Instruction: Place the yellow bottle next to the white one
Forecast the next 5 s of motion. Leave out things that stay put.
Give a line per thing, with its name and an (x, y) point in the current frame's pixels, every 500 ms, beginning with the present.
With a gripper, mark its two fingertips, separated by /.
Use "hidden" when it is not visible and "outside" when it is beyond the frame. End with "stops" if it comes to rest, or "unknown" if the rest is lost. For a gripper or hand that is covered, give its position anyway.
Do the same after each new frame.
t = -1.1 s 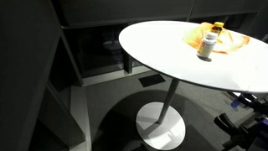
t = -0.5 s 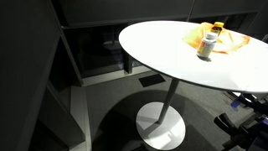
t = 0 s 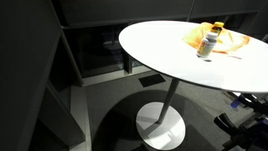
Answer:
brown bottle with yellow cap: (215, 34) (215, 34) (215, 34) (215, 34) (215, 34) (215, 34) (215, 34) (215, 34) (215, 34) (215, 33) (211, 25)
black robot gripper: outside outside outside outside outside outside (221, 7)/(233, 7) (214, 18)/(226, 18) (213, 20)/(224, 23) (215, 19)/(222, 23) (212, 13)/(217, 15)

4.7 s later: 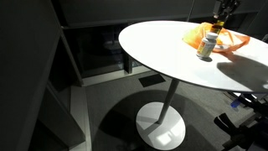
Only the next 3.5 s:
brown bottle with yellow cap: (214, 32) (207, 19) (198, 9) (196, 15) (198, 26) (201, 35) (200, 39) (200, 40)
white pill bottle: (207, 45) (207, 45) (207, 45) (207, 45) (207, 45) (210, 46) (214, 48) (214, 48)
black robot gripper: (216, 18)/(221, 22) (208, 8)/(214, 9) (200, 1)/(206, 1) (197, 5)/(203, 5) (199, 15)/(205, 15) (202, 24)/(207, 22) (204, 24)/(212, 23) (215, 14)/(225, 13)

